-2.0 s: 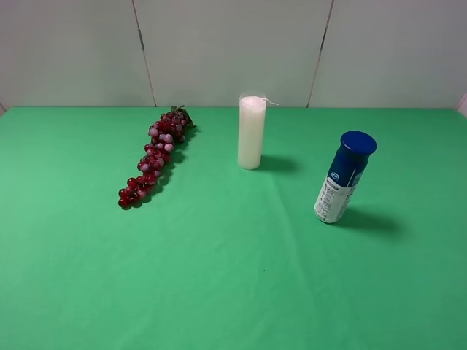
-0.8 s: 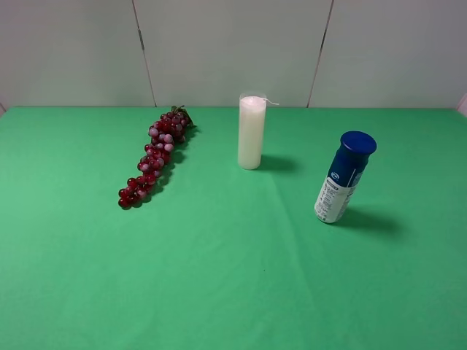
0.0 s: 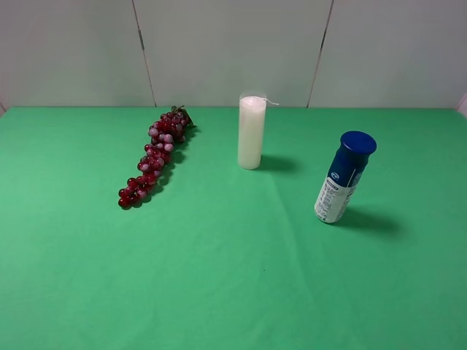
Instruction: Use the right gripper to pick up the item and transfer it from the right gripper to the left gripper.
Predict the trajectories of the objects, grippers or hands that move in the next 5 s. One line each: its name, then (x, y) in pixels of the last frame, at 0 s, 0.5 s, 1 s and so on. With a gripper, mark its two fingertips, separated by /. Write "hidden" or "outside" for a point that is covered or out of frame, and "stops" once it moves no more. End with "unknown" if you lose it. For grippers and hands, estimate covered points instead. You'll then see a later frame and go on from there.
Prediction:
blue and white bottle: (345, 177) (345, 177) (345, 177) (345, 177) (345, 177) (345, 177) (345, 177) (345, 176) (342, 172) (341, 119) (300, 99)
right gripper: outside (441, 118)/(466, 122) (359, 103)/(426, 107) (330, 132)/(392, 134) (321, 158)/(381, 158) (318, 168)/(377, 168) (327, 173)/(366, 173) (330, 175)/(363, 175) (326, 169)/(359, 171) (326, 109)/(364, 118) (297, 82)/(318, 106)

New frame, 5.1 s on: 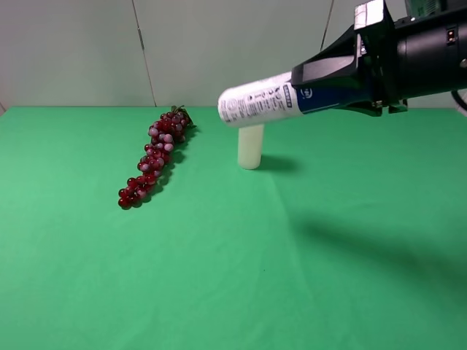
blue and white bottle: (293, 96) (281, 89) (272, 91) (271, 93) (268, 97) (267, 99) (267, 100) (267, 103) (267, 106) stops
left gripper: outside outside outside outside outside outside (34, 180)/(0, 120) (73, 138)/(53, 60) (127, 132)/(125, 44) (189, 141)/(187, 55) (242, 149)/(240, 67)
right gripper: (292, 77)/(310, 104) (281, 74)/(297, 101) (271, 77)/(288, 103) (271, 78)/(288, 104) (268, 82)/(284, 107) (268, 83)/(284, 109) (268, 84)/(284, 110) (268, 89)/(284, 113) (268, 91)/(284, 115) stops

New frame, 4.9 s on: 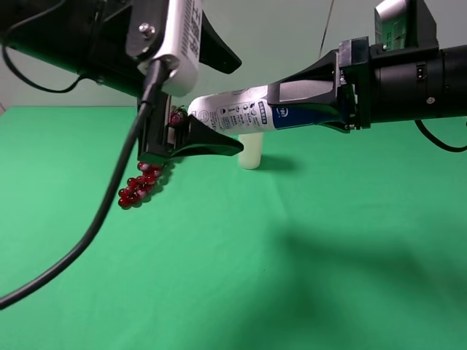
blue and white bottle: (266, 109) (266, 109) (266, 110) (266, 114) (266, 114) (268, 114) (269, 115) stops
left gripper: (242, 148)/(239, 65) (246, 152)/(243, 76) (250, 156)/(246, 88) (249, 142)/(242, 99) (249, 142)/(242, 99) (249, 144)/(241, 101) (249, 146)/(240, 102) (249, 149)/(240, 104) stops
right gripper: (267, 94)/(283, 117) (267, 95)/(283, 118) (267, 95)/(283, 119) (266, 99)/(283, 122) (266, 99)/(283, 122) (263, 89)/(289, 120) (269, 70)/(302, 104) (295, 42)/(334, 70) (344, 31)/(390, 55) (404, 64)/(446, 83) outside

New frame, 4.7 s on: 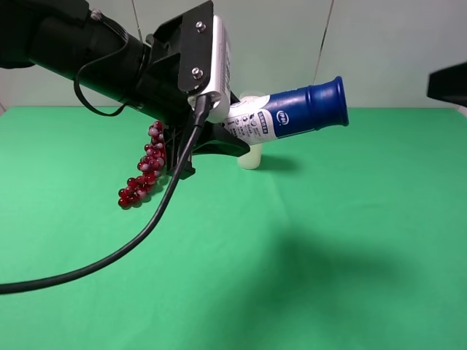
blue and white bottle: (269, 117) (270, 119) (270, 120) (270, 121) (271, 121) (271, 122) (271, 122) (271, 122) (271, 121) (262, 94) (205, 83)
left gripper: (249, 149)/(240, 104) (249, 151)/(240, 105) (250, 152)/(241, 106) (250, 153)/(241, 107) (250, 154)/(241, 108) (250, 154)/(242, 108) (250, 154)/(242, 108) (250, 154)/(242, 108) (250, 153)/(242, 107) (240, 131)/(227, 85) (193, 117)/(172, 82)

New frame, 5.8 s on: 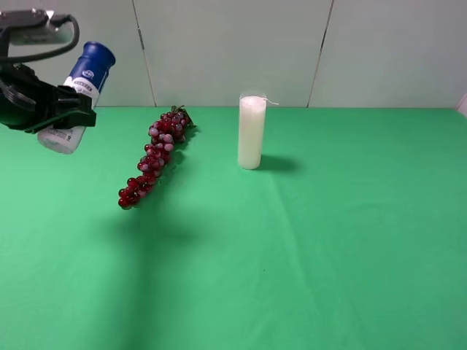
blue and white bottle: (77, 98) (95, 154) (85, 171) (77, 174) (74, 181) stops
left gripper: (93, 117)/(57, 108) (105, 169)/(73, 161) (96, 184)/(66, 179) (89, 188)/(59, 182) (88, 191)/(55, 187) (96, 183)/(49, 181) (94, 159)/(34, 156) (68, 124)/(11, 120) (20, 106)/(0, 102) outside outside

